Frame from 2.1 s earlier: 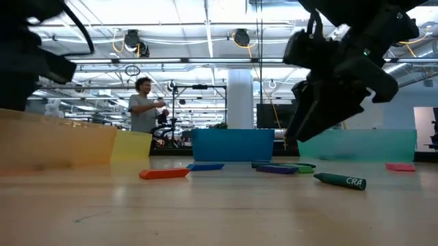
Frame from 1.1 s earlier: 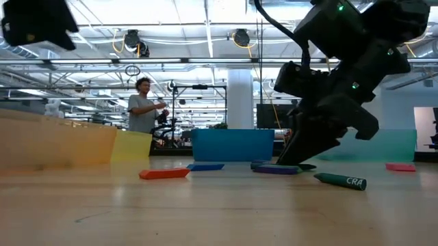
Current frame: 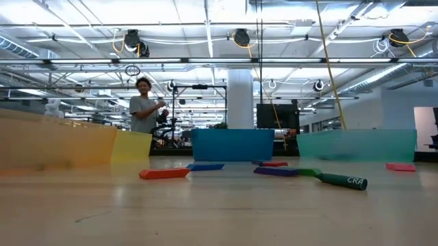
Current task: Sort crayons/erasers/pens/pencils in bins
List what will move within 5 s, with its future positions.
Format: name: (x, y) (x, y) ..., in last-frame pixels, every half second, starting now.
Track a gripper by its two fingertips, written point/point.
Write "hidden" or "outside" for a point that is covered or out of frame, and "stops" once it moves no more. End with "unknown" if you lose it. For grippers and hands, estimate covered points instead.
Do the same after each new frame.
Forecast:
robot's left gripper: outside outside outside (93, 19)/(93, 14) (7, 114)/(8, 112) outside outside outside outside outside (77, 48)/(71, 26)
robot's right gripper: outside outside outside (252, 31)/(247, 40) (277, 141)/(267, 140) (266, 154)/(257, 152) (277, 165)/(271, 164) (272, 160)/(266, 159) (272, 165)/(266, 163) (275, 167)/(269, 166) (272, 164)/(272, 164)

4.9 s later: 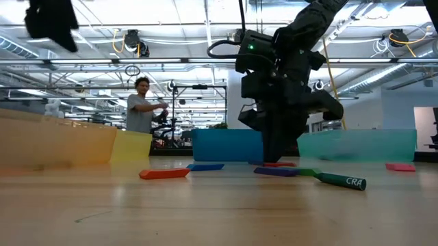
dark crayon: (266, 163) (259, 164) (261, 165) (260, 165) (260, 165) (252, 142) (218, 59) stops
robot's left gripper: (75, 54)/(75, 32) (118, 30)/(121, 1) (164, 60)/(175, 33) (158, 56)/(170, 25) (156, 56)/(171, 25) (164, 75)/(181, 49) (201, 77)/(216, 49) (211, 71)/(224, 46) (217, 64)/(219, 59) (214, 69)/(224, 49) (218, 62)/(219, 60)
robot's right gripper: (276, 165)/(275, 165) (242, 139)/(242, 139) (249, 100)/(249, 100) (269, 159)/(262, 159) (273, 179)/(272, 178) (257, 137)/(255, 137) (220, 59)/(220, 60) (221, 63)/(220, 64) stops

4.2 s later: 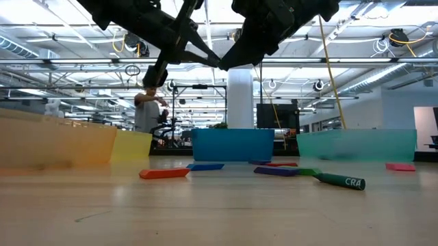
dark crayon: (218, 62) (218, 62) (209, 64) (127, 80) (23, 100) hidden hidden hidden hidden hidden hidden
dark crayon: hidden hidden hidden hidden hidden hidden hidden hidden (417, 115) (328, 55) hidden
robot's left gripper: (218, 62)/(219, 59) (214, 69)/(224, 50) (217, 63)/(219, 60) (123, 62)/(125, 60) (31, 99)/(32, 99) (21, 124)/(22, 128) (10, 124)/(10, 129) (10, 124)/(10, 129) (14, 125)/(15, 129) (89, 99)/(87, 87) outside
robot's right gripper: (220, 64)/(220, 65) (220, 64)/(220, 65) (220, 65)/(220, 66) (278, 71)/(269, 76) (389, 61)/(366, 78) outside outside outside outside (296, 43)/(297, 46) outside

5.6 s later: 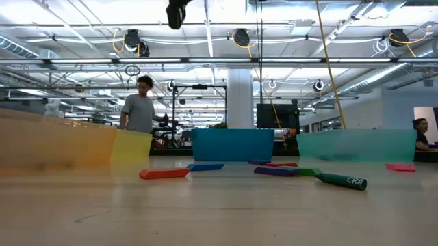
robot's left gripper: outside outside outside outside outside (103, 69)/(105, 68) (9, 115)/(11, 115) outside/(2, 145) (100, 77)/(114, 60) (116, 49)/(125, 25) (103, 36)/(100, 13)

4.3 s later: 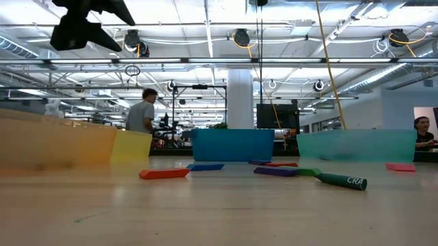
green crayon with white lettering: (341, 181) (341, 181) (341, 181) (341, 181) (341, 181) (351, 180) (391, 178) (398, 177) (343, 130) (253, 60) hidden
robot's left gripper: (121, 50)/(133, 25) (108, 39)/(110, 16) (104, 34)/(100, 13) (104, 36)/(100, 14) (104, 36)/(99, 14) (109, 37)/(107, 18) (116, 32)/(115, 14) (114, 32)/(111, 13) (143, 8)/outside (185, 37)/(182, 11) (201, 3)/outside
robot's right gripper: outside outside (231, 7)/(231, 19) (303, 125)/(309, 128) (312, 162)/(333, 166) (343, 191)/(351, 192) (376, 175)/(381, 175) (408, 210)/(416, 208) (352, 156)/(354, 156) outside outside

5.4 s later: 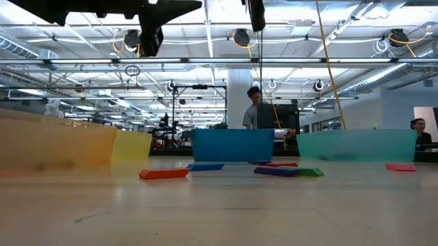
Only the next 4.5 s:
robot's left gripper: outside outside (156, 16)/(156, 13) outside outside outside (6, 133)/outside (106, 40)/(95, 3) outside outside
robot's right gripper: outside outside outside outside/(325, 12) outside outside outside outside outside outside

